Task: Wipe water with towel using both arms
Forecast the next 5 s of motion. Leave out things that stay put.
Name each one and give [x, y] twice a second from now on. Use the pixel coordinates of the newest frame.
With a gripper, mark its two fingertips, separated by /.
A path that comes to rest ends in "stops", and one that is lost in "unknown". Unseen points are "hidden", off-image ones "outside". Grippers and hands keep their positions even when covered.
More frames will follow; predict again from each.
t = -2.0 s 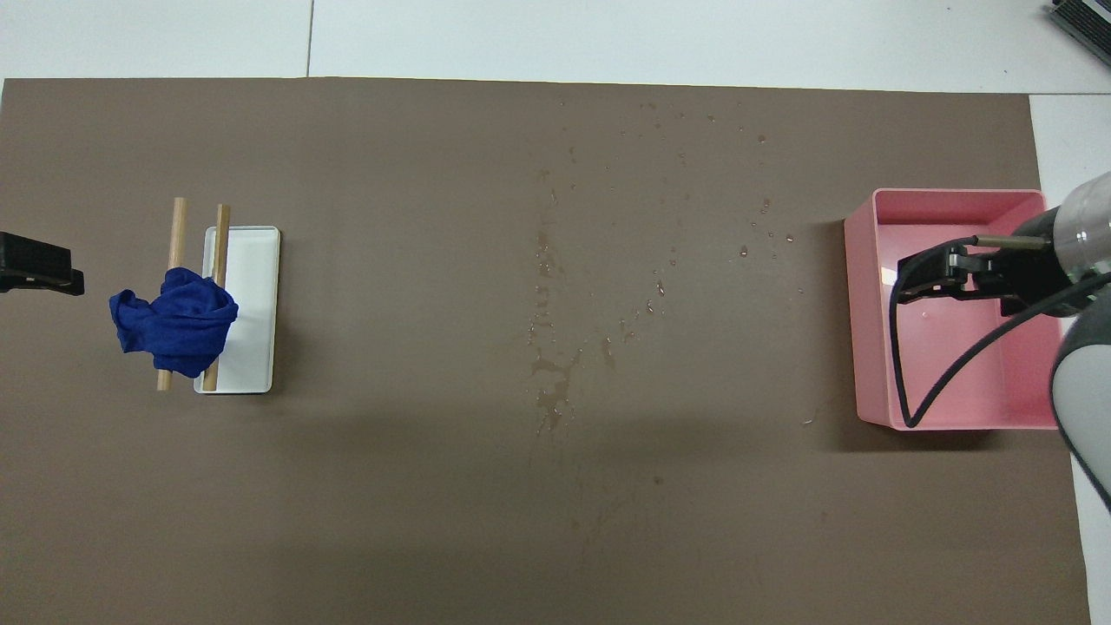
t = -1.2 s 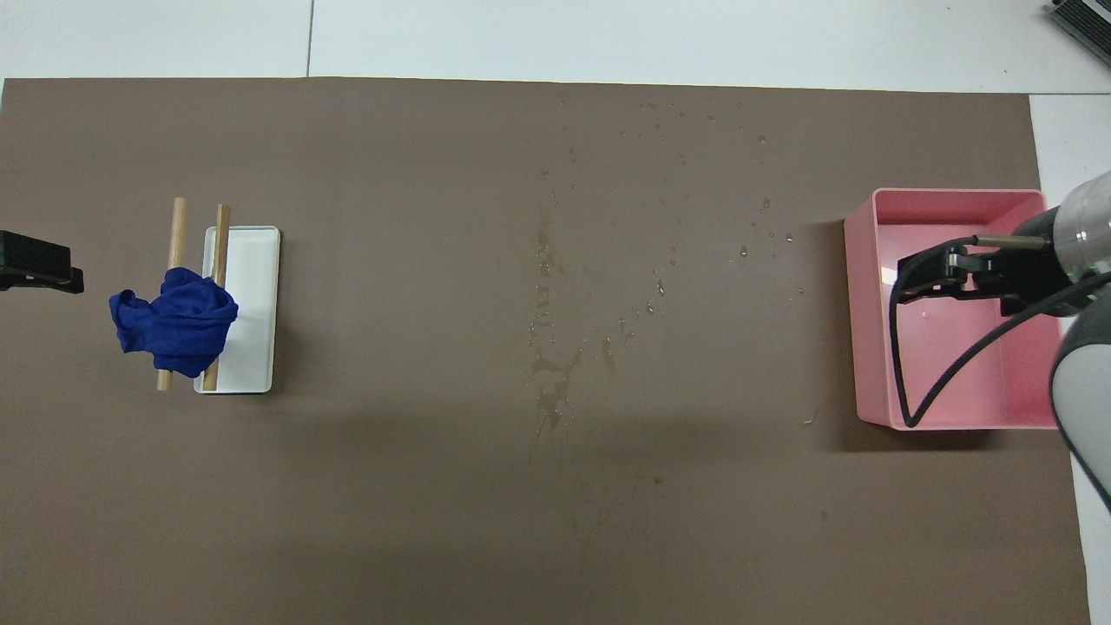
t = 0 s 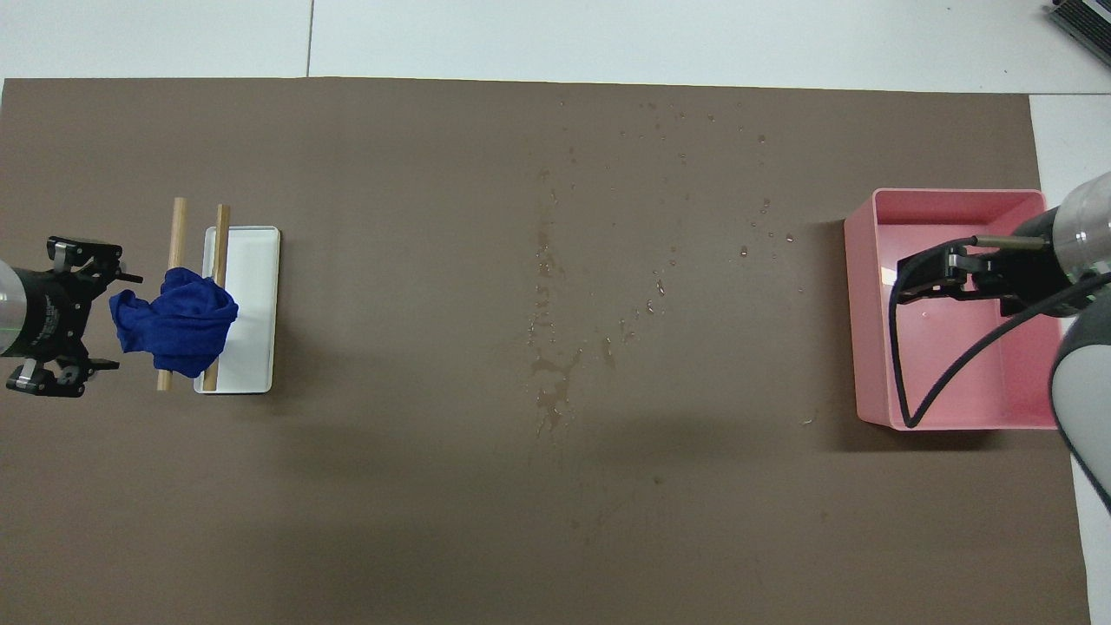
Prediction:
blue towel: [175, 321] [175, 321] [181, 321] [191, 323] [194, 332] [196, 320] [261, 312] [416, 309] [475, 327] [507, 331] [538, 330]
robot's left gripper: [128, 279]/[107, 358] [163, 270]/[153, 344] [171, 270]/[167, 340] [177, 278]/[174, 326] [180, 308]/[179, 308] [191, 287]/[191, 287] [257, 274]/[257, 274] [323, 268]/[323, 268] [416, 290]/[416, 290] [475, 301]/[475, 301] [549, 292]/[549, 292]
robot's right gripper: [1002, 305]/[905, 294] [1003, 305]/[905, 294] [1003, 305]/[905, 294] [1000, 306]/[903, 295] [1000, 306]/[903, 295] [971, 306]/[879, 284] [873, 310]/[798, 253] [823, 312]/[759, 241] [743, 290]/[704, 194] [651, 299]/[620, 205] [585, 301]/[563, 218]

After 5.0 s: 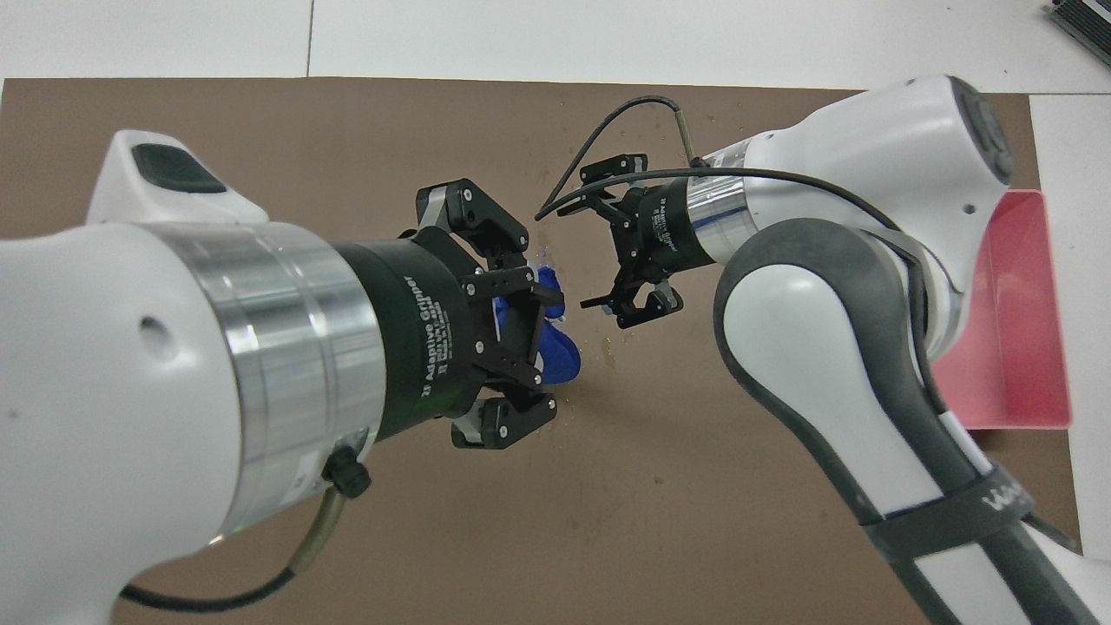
blue towel: [538, 330] [535, 330] [531, 330] [536, 328] [552, 330] [552, 327] [571, 304] [622, 229] [614, 160] [593, 157] [579, 180]
robot's left gripper: [549, 293]/[549, 293] [560, 256]/[560, 256] [589, 248]/[589, 248] [589, 246]/[589, 246] [572, 240]/[572, 240] [501, 258]/[503, 269] [448, 211]/[467, 353] [341, 193]/[356, 354] [184, 267]/[154, 393] [111, 336]/[29, 401] [122, 350]/[23, 372]
robot's right gripper: [586, 300]/[564, 217] [540, 347]/[517, 266] [512, 385]/[483, 305] [508, 379]/[497, 356] [536, 349]/[535, 345] [577, 299]/[575, 296] [586, 259]/[584, 256] [639, 174]/[637, 172] [615, 76]/[613, 74] [538, 151]/[536, 150] [536, 217]/[535, 216]

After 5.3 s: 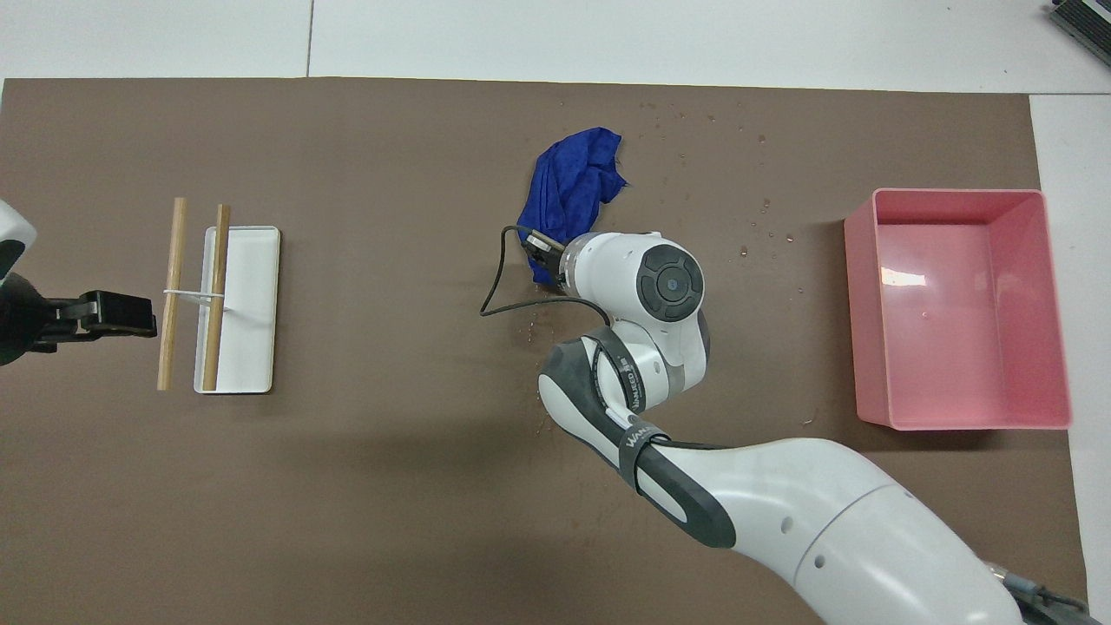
blue towel: [571, 194] [567, 284] [549, 366] [550, 366] [627, 327] [724, 291] [879, 312] [1022, 336] [1017, 328] [943, 328] [922, 328]
robot's left gripper: [144, 323]/[49, 338] [134, 289]/[40, 302] [145, 284]/[54, 296] [144, 288]/[52, 300] [144, 284]/[51, 295] [144, 284]/[51, 295] [142, 278]/[49, 290] [140, 276]/[47, 288] stops
robot's right gripper: [542, 262]/[540, 260] [556, 377]/[554, 376] [535, 469]/[533, 468] [569, 453]/[566, 452] [717, 336]/[715, 335] [812, 274]/[810, 273] [989, 290]/[985, 289] outside [1102, 308]/[1099, 307] [987, 313]/[984, 312] [1004, 308]/[944, 292]

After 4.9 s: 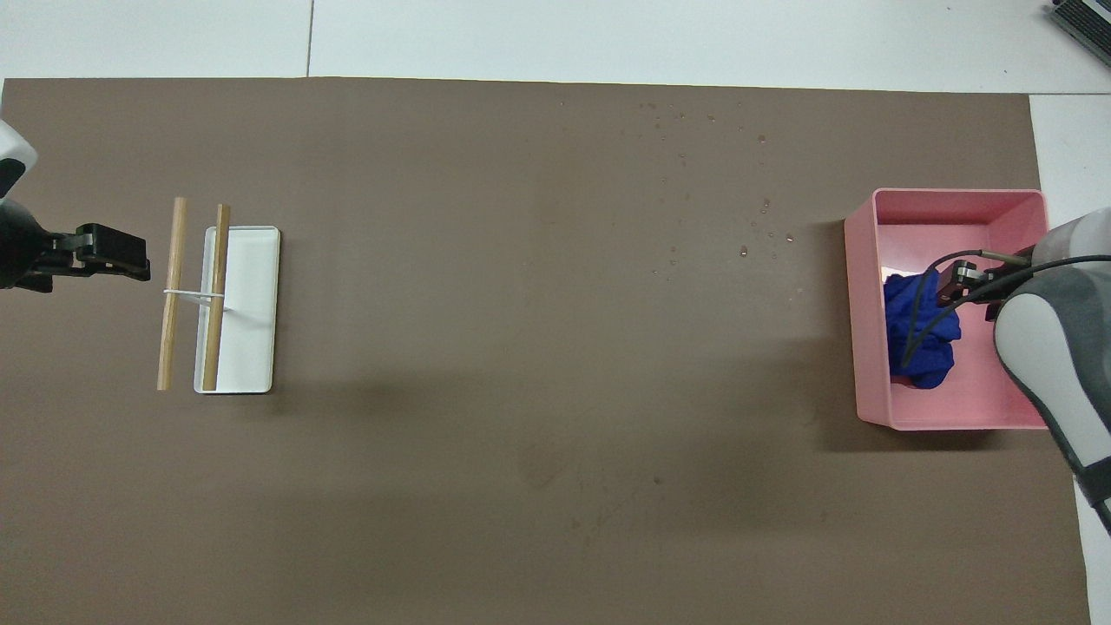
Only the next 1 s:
robot's right gripper: [984, 313]/[943, 302] [1002, 290]/[917, 273] [1103, 297]/[1007, 270]

